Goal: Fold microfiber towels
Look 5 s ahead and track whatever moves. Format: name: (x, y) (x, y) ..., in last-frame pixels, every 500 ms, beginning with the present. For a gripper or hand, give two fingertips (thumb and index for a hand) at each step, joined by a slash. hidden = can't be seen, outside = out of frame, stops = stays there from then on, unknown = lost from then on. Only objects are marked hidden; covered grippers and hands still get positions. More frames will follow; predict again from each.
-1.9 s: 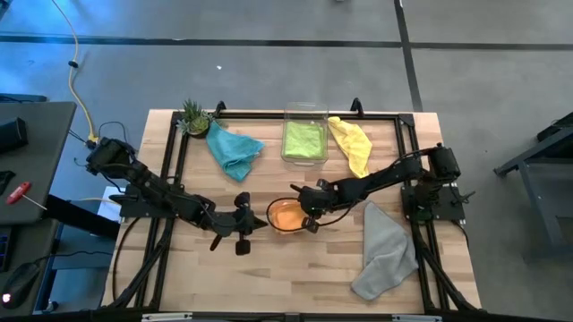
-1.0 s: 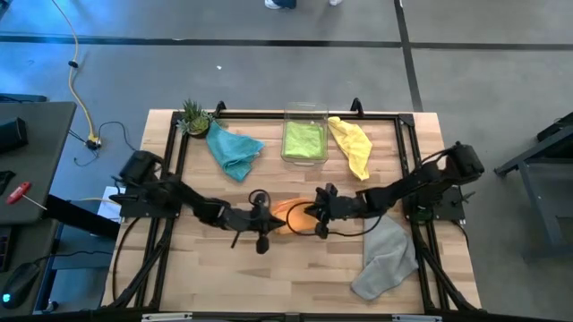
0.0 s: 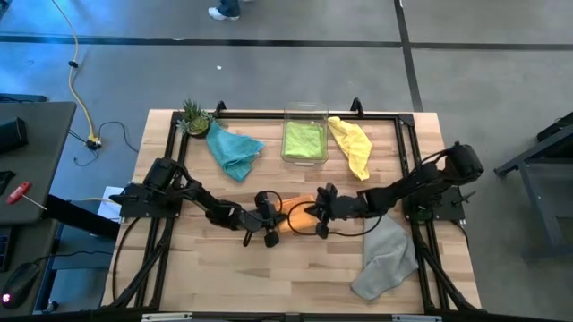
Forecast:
robot's left gripper: (287, 216)/(287, 216) (287, 214)/(287, 214) (287, 213)/(287, 213) (278, 207)/(278, 207) (272, 223)/(272, 227) (281, 216)/(281, 231) (281, 217)/(281, 224) (281, 221)/(281, 221) (282, 220)/(282, 221) (278, 222)/(278, 230) (281, 215)/(281, 222)
robot's right gripper: (304, 210)/(304, 210) (301, 200)/(302, 200) (297, 199)/(297, 199) (298, 200)/(298, 200) (298, 200)/(298, 200) (298, 200)/(298, 200) (298, 201)/(298, 201) (297, 217)/(300, 210) (304, 233)/(305, 217) (295, 213)/(296, 208) (298, 209)/(298, 209)

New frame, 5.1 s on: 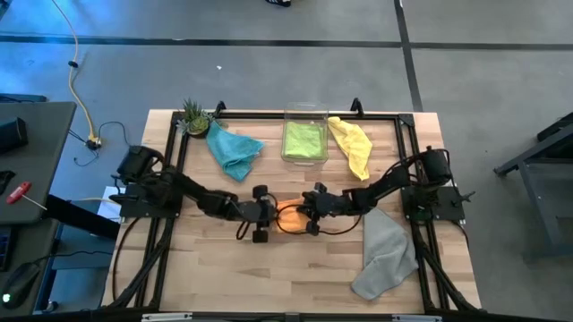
orange microfiber towel: (294, 216) (293, 214) (293, 213) (293, 213) (292, 212) (292, 212) (289, 207) (294, 164) (301, 122) (303, 122) (289, 135)
robot's left gripper: (280, 212)/(280, 217) (279, 205)/(279, 205) (279, 206)/(279, 206) (278, 207)/(278, 207) (279, 207)/(279, 207) (270, 203)/(271, 209) (250, 191)/(252, 197) (249, 191)/(251, 197) (249, 190)/(251, 195) (249, 184)/(251, 189) (253, 180)/(254, 184)
robot's right gripper: (298, 210)/(298, 210) (300, 213)/(300, 212) (294, 232)/(295, 219) (293, 223)/(293, 211) (295, 223)/(294, 216) (294, 220)/(294, 220) (293, 212)/(293, 212) (300, 159)/(300, 159) (307, 123)/(307, 123) (309, 123)/(309, 123) (296, 137)/(296, 137)

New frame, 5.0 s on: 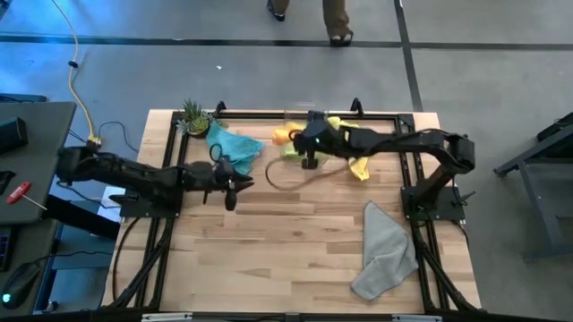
orange microfiber towel: (289, 135) (280, 173) (270, 210) (275, 226) (279, 237) (281, 239) (281, 239) (281, 239) (281, 239) (286, 237) (295, 187)
robot's left gripper: (253, 180)/(254, 184) (250, 179)/(250, 182) (251, 186)/(251, 188) (251, 193)/(251, 195) (251, 201)/(251, 204) stops
robot's right gripper: (296, 137)/(296, 137) (291, 186)/(291, 186) (277, 210)/(277, 210) (279, 231)/(279, 231) (292, 245)/(287, 237) (302, 241)/(302, 228) (296, 229)/(301, 219) (294, 228)/(300, 216) (292, 232)/(295, 225) (295, 228)/(295, 227) (303, 182)/(303, 181)

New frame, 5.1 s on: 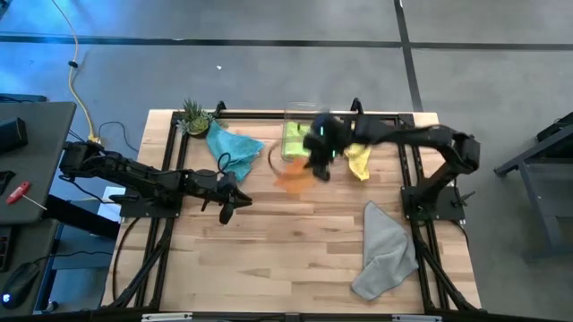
orange microfiber towel: (297, 175) (309, 141) (306, 138) (304, 134) stops
hand on the right: outside (351, 302)/(347, 289) (340, 295)/(335, 282) (329, 288)/(322, 275) outside outside outside outside outside outside outside
robot's left gripper: (252, 202)/(252, 204) (252, 202)/(252, 203) (252, 202)/(252, 203) (252, 201)/(252, 202) (252, 201)/(252, 202) (252, 200)/(252, 201) (252, 199)/(252, 200) (252, 196)/(252, 197) (252, 192)/(253, 193) (252, 185)/(252, 186) (249, 172)/(249, 173)
robot's right gripper: (304, 166)/(304, 166) (312, 130)/(312, 130) (305, 127)/(305, 127) (301, 123)/(300, 120) (302, 119)/(302, 111) (303, 135)/(303, 134) (300, 137)/(300, 137) (302, 141)/(302, 141) (301, 145)/(301, 145) (301, 140)/(301, 140) (316, 146)/(316, 146)

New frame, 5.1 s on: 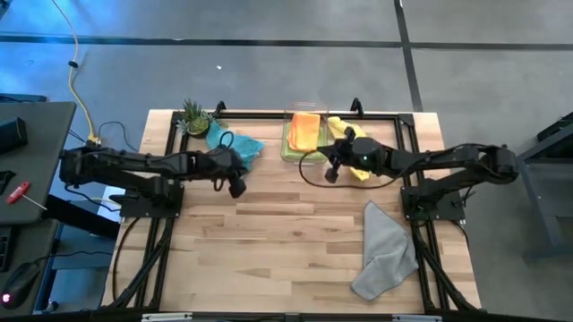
teal microfiber towel: (233, 150) (233, 150) (233, 151) (237, 154) (250, 166) (258, 178) (259, 186) (261, 190) stops
robot's left gripper: (247, 170)/(248, 171) (244, 160)/(248, 168) (250, 153)/(253, 161) (256, 155)/(256, 155) (254, 152)/(254, 152) (253, 173)/(253, 173) (256, 188)/(256, 188) (253, 187)/(253, 187) (258, 175)/(258, 175) (257, 163)/(257, 163) (253, 192)/(253, 192)
robot's right gripper: (317, 148)/(317, 148) (318, 153)/(318, 153) (318, 153)/(318, 153) (317, 157)/(317, 157) (310, 172)/(310, 172) (300, 201)/(300, 199) (297, 220)/(299, 211) (282, 222)/(285, 212) (276, 221)/(281, 207) (288, 212)/(291, 204) (300, 216)/(301, 216)

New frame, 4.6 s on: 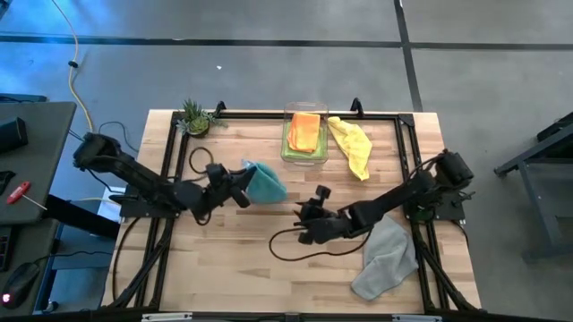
teal microfiber towel: (264, 183) (262, 190) (260, 198) (260, 201) (261, 203) (261, 205) (260, 217) (260, 221) (260, 221) (263, 208) (272, 200)
robot's left gripper: (257, 167)/(257, 167) (249, 195)/(249, 195) (234, 198)/(235, 200) (248, 196)/(248, 196) (253, 189)/(254, 190) (254, 211)/(256, 221) (236, 253)/(234, 264) (252, 266)/(248, 277) (254, 258)/(253, 261) (265, 232)/(265, 232) (280, 192)/(280, 192)
robot's right gripper: (293, 210)/(296, 204) (300, 218)/(300, 218) (299, 218)/(299, 218) (299, 219)/(299, 219) (299, 220)/(299, 220) (299, 219)/(299, 219) (300, 219)/(300, 219) (300, 219)/(300, 219) (301, 224)/(301, 224) (308, 227)/(308, 227) (309, 230)/(309, 230)

